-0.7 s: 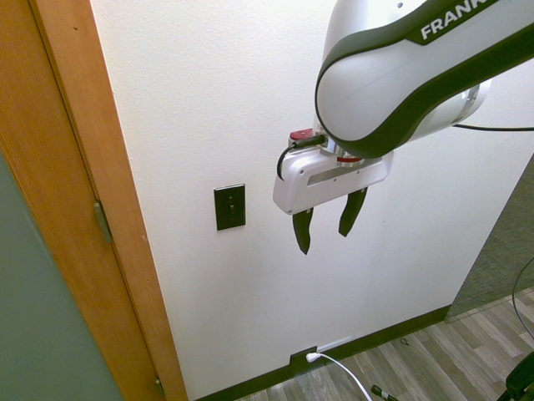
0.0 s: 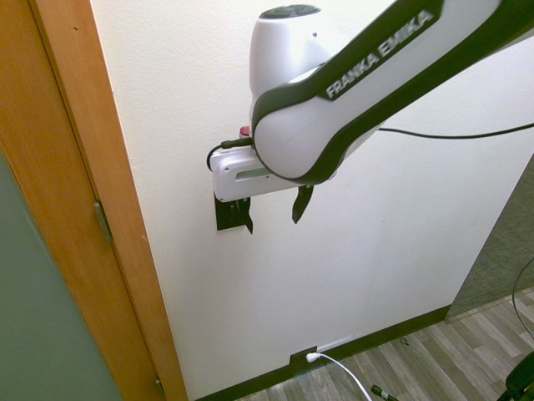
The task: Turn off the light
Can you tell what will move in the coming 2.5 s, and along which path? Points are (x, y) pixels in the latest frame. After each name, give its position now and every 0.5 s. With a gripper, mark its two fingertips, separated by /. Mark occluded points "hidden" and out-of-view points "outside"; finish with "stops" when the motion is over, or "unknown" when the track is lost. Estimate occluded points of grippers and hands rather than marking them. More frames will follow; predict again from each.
robot gripper: (251, 233)/(295, 223) (211, 216)/(253, 216) (215, 215)/(244, 213) (219, 213)/(236, 209) (226, 213)/(235, 210) (231, 212)/(234, 211)

